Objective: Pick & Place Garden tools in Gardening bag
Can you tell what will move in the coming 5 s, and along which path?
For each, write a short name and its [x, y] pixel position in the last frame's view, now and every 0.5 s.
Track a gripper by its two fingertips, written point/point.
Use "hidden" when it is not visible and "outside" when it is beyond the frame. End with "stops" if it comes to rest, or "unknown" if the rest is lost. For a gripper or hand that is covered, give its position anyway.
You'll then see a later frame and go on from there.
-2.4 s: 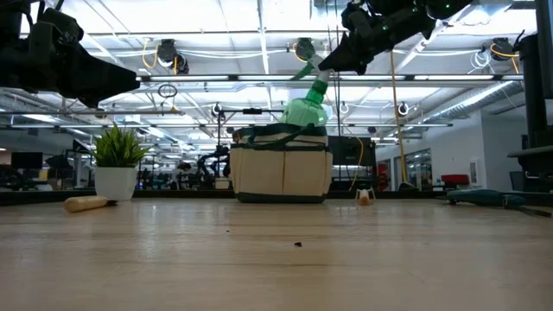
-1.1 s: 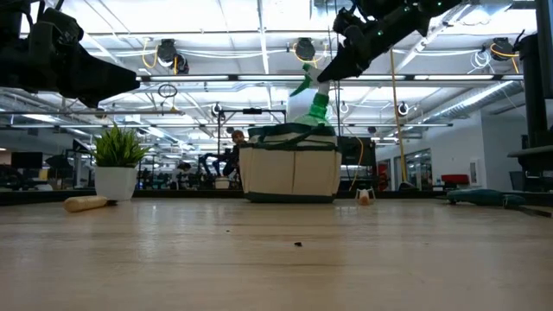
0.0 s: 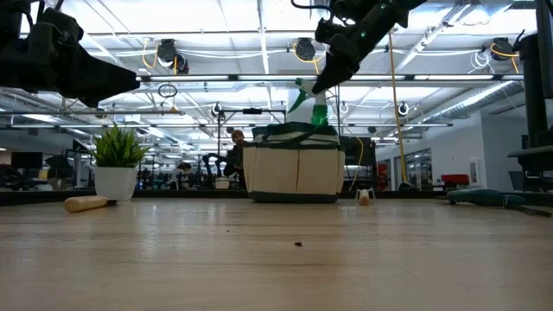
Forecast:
green spray bottle: [314, 127] [314, 141] [313, 145] [316, 140] stops
robot's right gripper: [314, 93]/[314, 94] [311, 112]/[311, 113] [309, 116]/[310, 118] [311, 120]/[313, 122] [305, 108]/[307, 110] [294, 96]/[298, 99] [290, 85]/[294, 87] [285, 77]/[290, 80] [286, 67]/[292, 71] [301, 37]/[304, 42] [314, 33]/[314, 33]

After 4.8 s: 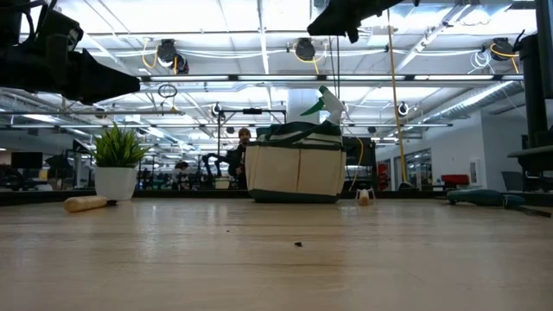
robot's left gripper: [139, 86]/[138, 82] [139, 86]/[138, 82] [138, 79]/[137, 75] [148, 82]/[147, 79] [157, 81]/[153, 78] [165, 85]/[162, 82] [142, 113]/[140, 104] [126, 123]/[126, 113] [125, 123]/[126, 114] [124, 127]/[126, 119] [113, 146]/[130, 134]
robot's right gripper: [309, 31]/[311, 34] [317, 27]/[317, 27] [329, 26]/[329, 26] [355, 31]/[355, 31] [373, 40]/[373, 40] [384, 44]/[384, 44] [390, 48]/[390, 48] [394, 36]/[394, 36] stops

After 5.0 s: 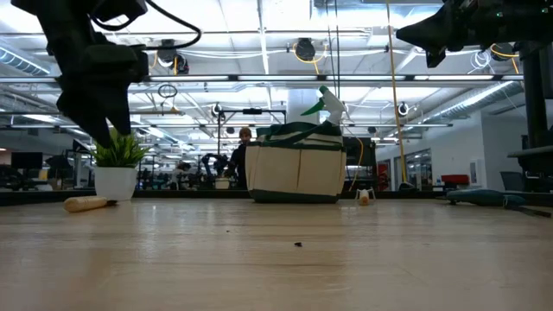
wooden-handled trowel: [91, 204] [91, 204] [91, 204] [91, 204] [91, 204] [91, 204] [91, 204] [91, 204] [84, 204] [106, 201] [144, 174]
robot's left gripper: [112, 147]/[130, 135] [112, 148]/[126, 137] [130, 141]/[107, 144] [134, 148]/[93, 157] [127, 181]/[69, 192] [127, 201]/[67, 210] [118, 210]/[65, 216] [100, 214]/[68, 216] [90, 215]/[77, 216] [104, 207]/[93, 209] [155, 177]/[145, 179]

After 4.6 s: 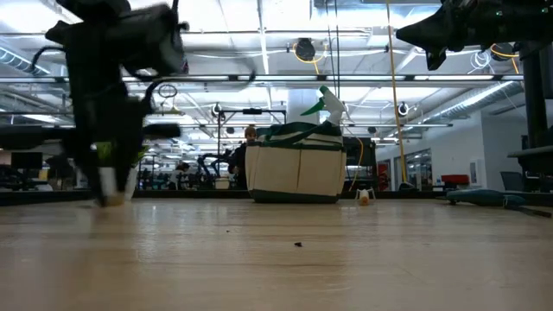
wooden-handled trowel: [112, 200] [152, 168] [192, 135] [229, 102] [263, 69] [297, 36] [316, 17] [314, 20] [313, 22] [311, 27] [307, 33]
robot's left gripper: [120, 202]/[109, 204] [163, 170]/[154, 172] [210, 126]/[204, 127] [262, 80]/[259, 79] [297, 47]/[298, 41] [313, 7]/[314, 1] outside [311, 0]/outside [310, 1]/outside [308, 8]/[310, 3] [306, 10]/[309, 6]
robot's right gripper: [396, 32]/[396, 32] [396, 32]/[396, 32] [396, 32]/[396, 32] [396, 32]/[396, 32] [396, 32]/[396, 32] [395, 33]/[395, 33] outside outside outside outside/[319, 1] outside/[311, 2]

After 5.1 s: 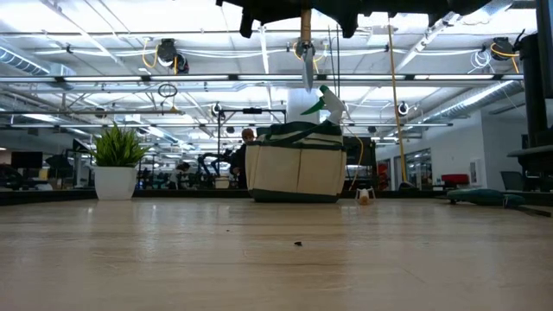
wooden-handled trowel: [307, 34] [305, 25] [310, 10] [311, 7] [310, 10] [309, 13] [309, 16] [311, 18] [310, 22] [298, 48] [300, 77]
robot's left gripper: [305, 11]/[309, 6] [299, 4]/outside outside outside outside outside [293, 2]/outside [262, 35]/[276, 16] [250, 51]/[263, 31] [255, 61]/[267, 41] [241, 80]/[250, 56]
robot's right gripper: outside outside/[310, 16] outside/[305, 20] outside/[298, 18] outside/[298, 6] outside/[298, 5] [299, 2]/[299, 7] [301, 10]/[302, 15] [302, 9]/[303, 14] [291, 26]/[293, 29] [293, 57]/[296, 59]

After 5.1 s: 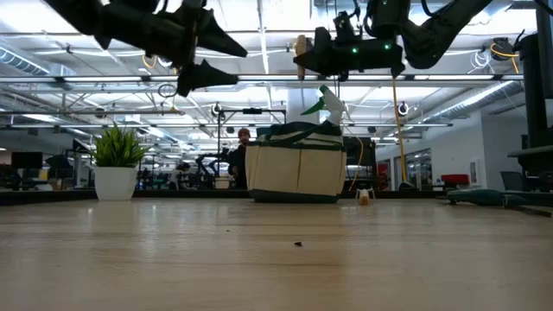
wooden-handled trowel: [302, 82] [302, 100] [300, 114] [299, 124] [300, 128] hidden hidden hidden hidden hidden hidden
robot's left gripper: [237, 80]/[245, 55] [231, 89]/[238, 64] [233, 84]/[240, 58] [233, 84]/[239, 58] [233, 84]/[239, 58] [232, 85]/[239, 59] [231, 87]/[238, 62] [231, 88]/[238, 63] [231, 89]/[238, 64] [231, 89]/[237, 63] [231, 83]/[235, 54]
robot's right gripper: [295, 62]/[298, 64] [297, 82]/[299, 84] [290, 98]/[291, 100] [290, 107]/[292, 109] [290, 110]/[291, 112] [290, 115]/[292, 118] [290, 119]/[294, 125] [292, 103]/[295, 107] [295, 106]/[295, 106] [306, 59]/[306, 59] [324, 41]/[324, 41]

